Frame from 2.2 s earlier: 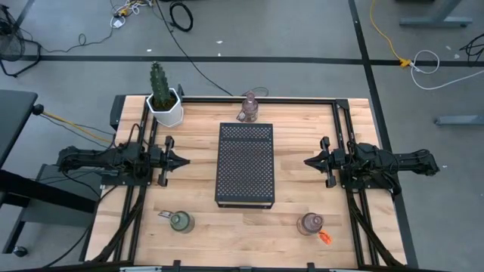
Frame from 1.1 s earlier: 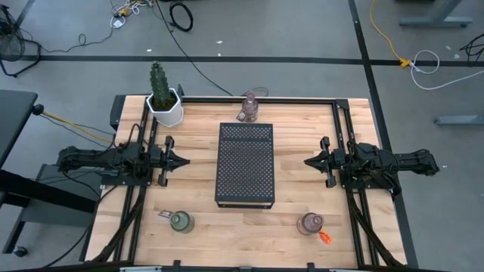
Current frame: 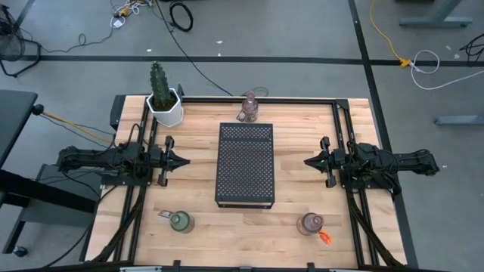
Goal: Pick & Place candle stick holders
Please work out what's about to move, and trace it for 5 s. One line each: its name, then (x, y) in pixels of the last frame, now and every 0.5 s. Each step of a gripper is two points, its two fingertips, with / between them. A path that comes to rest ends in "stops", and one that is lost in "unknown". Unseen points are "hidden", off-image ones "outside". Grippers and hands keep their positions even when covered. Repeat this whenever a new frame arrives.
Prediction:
robot's left gripper: (190, 162)/(190, 162) (190, 162)/(190, 162) (190, 162)/(190, 162) (190, 162)/(190, 162) (188, 159)/(188, 159) (172, 148)/(172, 149) (169, 143)/(169, 143) (169, 139)/(169, 139) (171, 144)/(171, 144) (178, 149)/(178, 150) (187, 152)/(187, 152)

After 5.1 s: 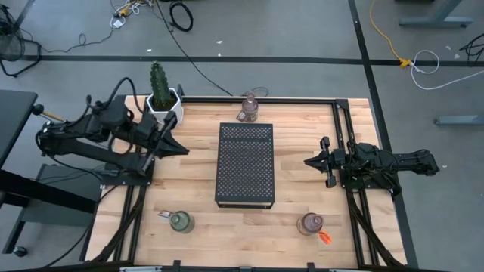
robot's left gripper: (188, 152)/(188, 153) (188, 162)/(188, 163) (187, 185)/(187, 186) (176, 208)/(176, 208) (173, 216)/(173, 216) (176, 211)/(169, 218) (177, 209)/(163, 222) (176, 211)/(163, 224) (177, 210)/(163, 222) (180, 210)/(166, 222) (183, 209)/(166, 224)

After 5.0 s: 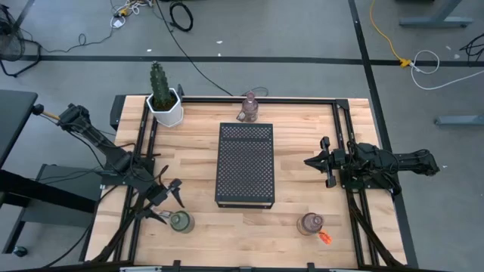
robot's left gripper: (183, 209)/(166, 224) (186, 211)/(167, 227) (188, 210)/(170, 227) (189, 209)/(171, 227) (188, 209)/(171, 227) (188, 211)/(170, 228) (190, 214)/(172, 230) (192, 219)/(175, 234) (192, 221)/(175, 237) (190, 223)/(178, 235) (188, 225)/(180, 233)

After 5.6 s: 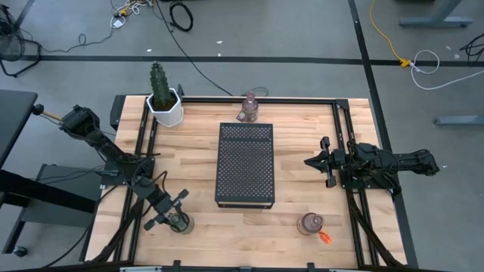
green glass lid: (179, 221) (180, 223) (184, 225) (192, 219) (205, 199) (216, 170) (219, 157) (225, 156) (226, 153) (226, 153) (229, 156)
robot's left gripper: (187, 226)/(180, 232) (187, 228)/(181, 234) (192, 230)/(186, 236) (200, 224)/(195, 231) (216, 198)/(213, 206) (227, 164)/(226, 172) (229, 150)/(229, 157) (235, 150)/(235, 157) (236, 146)/(236, 153) (236, 147)/(237, 154) (240, 149)/(240, 156)

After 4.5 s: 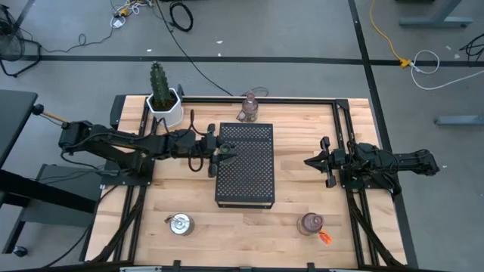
robot's left gripper: (236, 147)/(237, 154) (240, 149)/(240, 156) (241, 151)/(241, 159) (241, 152)/(241, 159) (241, 152)/(241, 159) (241, 152)/(241, 158) (240, 152)/(241, 159) (240, 152)/(240, 160) (240, 152)/(240, 160) (240, 150)/(240, 163) (240, 149)/(240, 165)

